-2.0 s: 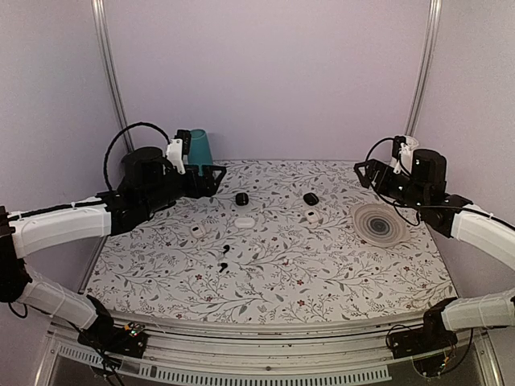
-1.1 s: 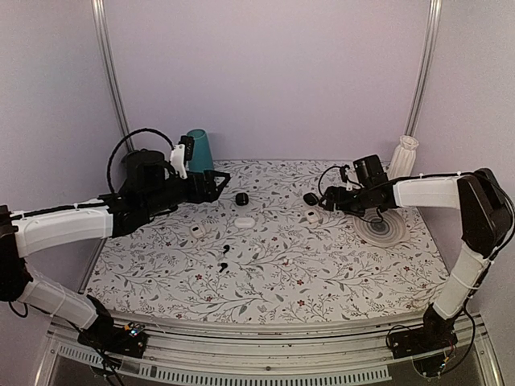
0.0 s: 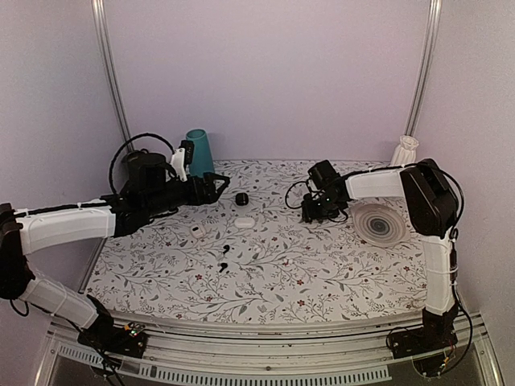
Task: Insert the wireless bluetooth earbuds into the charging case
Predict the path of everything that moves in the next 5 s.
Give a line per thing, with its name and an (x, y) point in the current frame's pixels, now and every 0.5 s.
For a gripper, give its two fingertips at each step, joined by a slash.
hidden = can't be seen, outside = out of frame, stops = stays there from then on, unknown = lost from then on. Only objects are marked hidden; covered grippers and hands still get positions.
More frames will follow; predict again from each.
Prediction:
cream earbud charging case: hidden hidden hidden hidden hidden hidden hidden (270, 186) (270, 182) (271, 178) (271, 175)
robot's left gripper: (206, 181)/(228, 180) (205, 182)/(227, 180) (215, 192)/(233, 186) (215, 188)/(232, 180) (229, 198)/(244, 188) (242, 199)/(254, 188) (240, 201)/(251, 190) (243, 200)/(253, 190) (247, 192)/(254, 186) (249, 189)/(254, 184) (255, 186)/(259, 181)
robot's right gripper: (304, 217)/(320, 215) (304, 218)/(316, 216) (299, 214)/(311, 212) (291, 213)/(303, 211) (284, 214)/(297, 212) (278, 204)/(292, 202) (266, 197)/(280, 193) (265, 193)/(278, 187) (263, 185)/(276, 179) stops

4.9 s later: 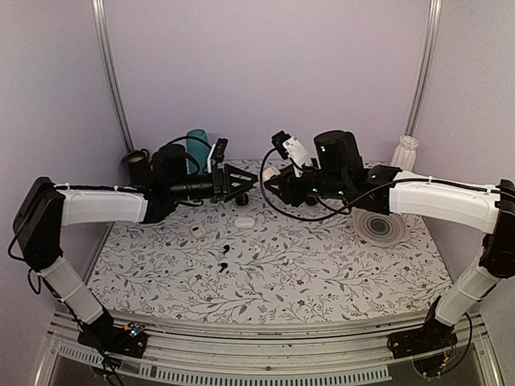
cream earbud charging case: (271, 175) (269, 177) (267, 176) (268, 178) (270, 175) (270, 171) (262, 162) (257, 162) (246, 153) (247, 157) (248, 161)
robot's left gripper: (253, 185)/(257, 180) (262, 180)/(265, 176) (265, 180)/(268, 178) (267, 183)/(269, 182) (266, 175)/(268, 173) (263, 168)/(264, 166) (256, 160)/(258, 159) (251, 159)/(251, 159) (242, 151)/(241, 153) (243, 156)/(242, 158) (243, 159)/(242, 161)
robot's right gripper: (265, 185)/(277, 176) (262, 189)/(273, 179) (259, 188)/(270, 177) (261, 191)/(272, 181) (254, 196)/(277, 176) (256, 193)/(281, 174) (264, 175)/(285, 164) (269, 154)/(283, 153) (265, 151)/(274, 153) (255, 157)/(263, 157) (261, 154)/(270, 155)

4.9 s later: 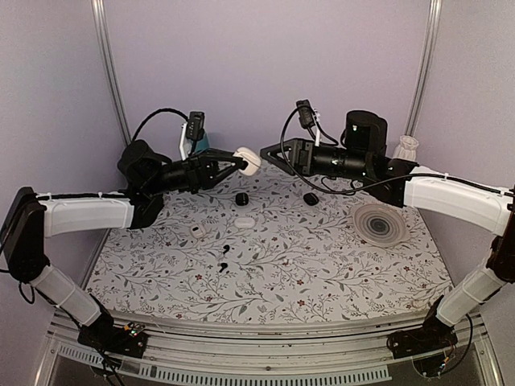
cream earbud charging case: (248, 162) (248, 159) (248, 159) (250, 162) (252, 164) (253, 164) (256, 172) (258, 179) (256, 185) stops
robot's left gripper: (244, 159)/(242, 162) (244, 156)/(243, 158) (245, 157)/(244, 160) (247, 162)/(245, 165) (248, 164)/(247, 167) (249, 164)/(247, 167) (248, 170)/(246, 181) (247, 181)/(245, 198) (256, 192)/(254, 204) stops
robot's right gripper: (261, 154)/(270, 154) (258, 162)/(266, 159) (260, 160)/(267, 158) (263, 156)/(270, 155) (258, 164)/(261, 163) (259, 164)/(260, 163) (264, 165)/(265, 164) (263, 181)/(264, 179) stops

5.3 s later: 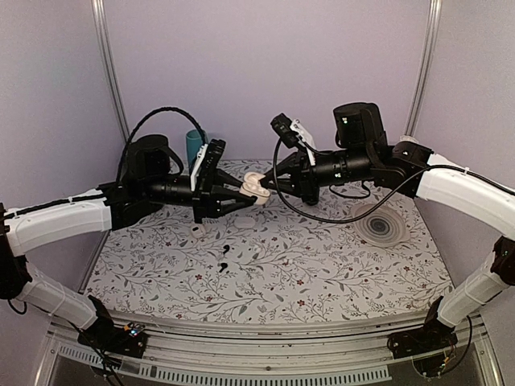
cream earbud charging case: (255, 188) (254, 195) (249, 195) (242, 189) (239, 187) stops
robot's left gripper: (254, 194)/(253, 201) (252, 200)/(252, 207) (244, 199)/(245, 205) (239, 193)/(240, 199) (237, 191)/(239, 197) stops
robot's right gripper: (263, 181)/(264, 179) (260, 184)/(267, 172) (263, 188)/(272, 176) (298, 202)/(310, 198) (324, 224)/(337, 226) (332, 233)/(344, 237) (333, 234)/(345, 239) (336, 236)/(349, 242) (331, 232)/(342, 236) (329, 233)/(340, 237) (330, 231)/(339, 231)

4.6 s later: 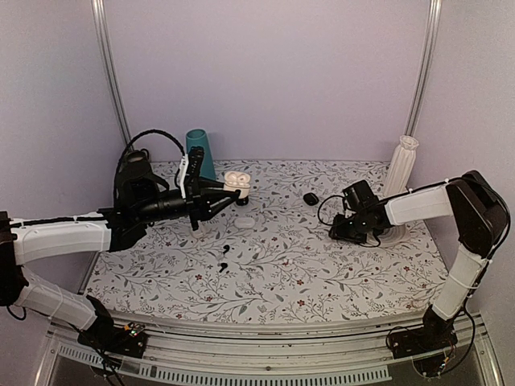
cream earbud charging case: (237, 185) (237, 185) (237, 185) (237, 185) (238, 185) (239, 186) (243, 186) (248, 186) (254, 179) (263, 174) (270, 175)
robot's left gripper: (235, 190)/(237, 195) (235, 190)/(237, 195) (235, 190)/(237, 195) (235, 190)/(237, 195) (235, 190)/(237, 195) (237, 191)/(239, 196) (241, 191)/(244, 196) (245, 190)/(249, 193) (255, 185)/(259, 189) (261, 177)/(265, 181) (269, 181)/(272, 186)
robot's right gripper: (330, 233)/(342, 236) (330, 229)/(339, 229) (330, 234)/(338, 233) (330, 237)/(336, 236) (330, 236)/(334, 236) (328, 236)/(332, 236) (324, 227)/(328, 227) (318, 211)/(322, 211) (307, 186)/(311, 186) (296, 164)/(300, 164) (280, 155)/(284, 154)

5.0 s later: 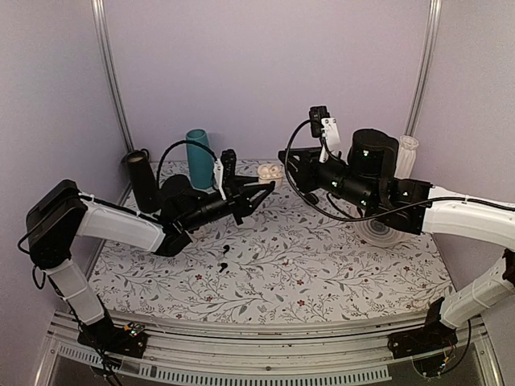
cream earbud charging case: (270, 175) (269, 172) (269, 170) (271, 170) (272, 168) (273, 166) (272, 161) (273, 161) (272, 164) (271, 170) (270, 176)
robot's left gripper: (269, 181)/(272, 186) (270, 177)/(272, 182) (270, 177)/(273, 182) (271, 176)/(273, 180) (272, 175)/(274, 179) (273, 172)/(276, 176) (273, 168)/(275, 172) (273, 168)/(275, 173) (271, 165)/(274, 170) (270, 179)/(272, 186) (269, 182)/(271, 189)
robot's right gripper: (280, 155)/(284, 154) (276, 160)/(280, 158) (275, 161)/(279, 159) (279, 159)/(282, 157) (279, 158)/(282, 156) (279, 157)/(282, 155) (277, 160)/(283, 157) (272, 165)/(283, 160) (277, 173)/(293, 165) (293, 168)/(302, 163) (282, 177)/(288, 172)

